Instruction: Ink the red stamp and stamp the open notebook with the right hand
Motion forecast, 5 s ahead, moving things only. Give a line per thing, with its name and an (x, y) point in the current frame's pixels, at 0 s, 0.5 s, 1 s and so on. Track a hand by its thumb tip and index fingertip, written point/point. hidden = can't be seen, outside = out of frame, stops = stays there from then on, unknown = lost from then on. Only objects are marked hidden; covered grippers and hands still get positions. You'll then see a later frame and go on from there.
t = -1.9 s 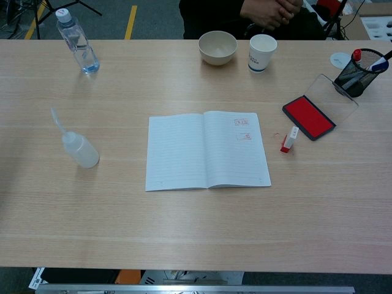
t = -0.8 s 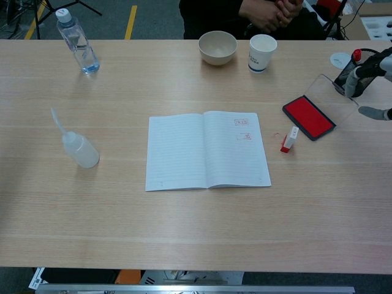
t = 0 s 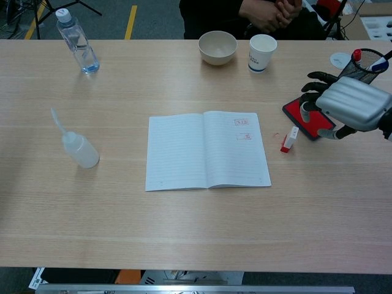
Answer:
red and white stamp: (289, 140) (289, 140) (289, 140) (289, 140) (290, 139) (295, 132) (312, 116) (320, 114) (317, 115) (316, 113) (308, 114)
silver and black robot hand: (319, 132)/(306, 121) (306, 136)/(284, 117) (300, 139)/(286, 127) (297, 140)/(287, 130) (295, 139)/(289, 131) (300, 132)/(296, 125) (317, 115)/(314, 109) (324, 114)/(320, 107) (321, 115)/(318, 108) (320, 114)/(317, 107) (313, 114)/(310, 107)
human hand on the right: (286, 1)/(277, 4) (286, 1)/(277, 4) (287, 1)/(278, 4) (292, 1)/(283, 3) (296, 1)/(287, 2) (300, 2)/(292, 3) (307, 7)/(298, 6) (308, 8)/(300, 7) stops

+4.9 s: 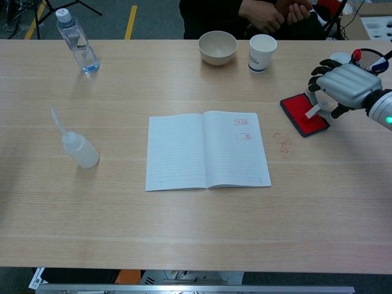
red and white stamp: (314, 111) (285, 123) (263, 135) (255, 144) (252, 146) (253, 147) (253, 147) (254, 147) (258, 134) (279, 119) (294, 128)
silver and black robot hand: (319, 112)/(315, 105) (290, 123)/(286, 116) (268, 134)/(264, 128) (260, 143)/(255, 137) (257, 145)/(252, 139) (257, 147)/(253, 141) (257, 148)/(253, 142) (258, 148)/(254, 142) (263, 135)/(258, 129) (284, 120)/(279, 113) (298, 129)/(294, 122)

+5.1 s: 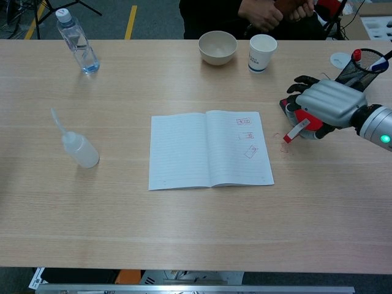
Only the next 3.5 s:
red and white stamp: (296, 131) (295, 141) stops
silver and black robot hand: (301, 132)/(296, 125) (299, 142)/(295, 135) (295, 143)/(290, 136) (295, 142)/(289, 135) (297, 140)/(285, 129) (317, 121)/(305, 107) (358, 89)/(349, 80) outside
human hand on the right: (310, 1)/(305, 5) (310, 1)/(305, 5) (309, 1)/(304, 4) (309, 1)/(304, 4) (292, 1)/(284, 4) (293, 3)/(285, 9) (298, 4)/(291, 7) (296, 1)/(290, 2)

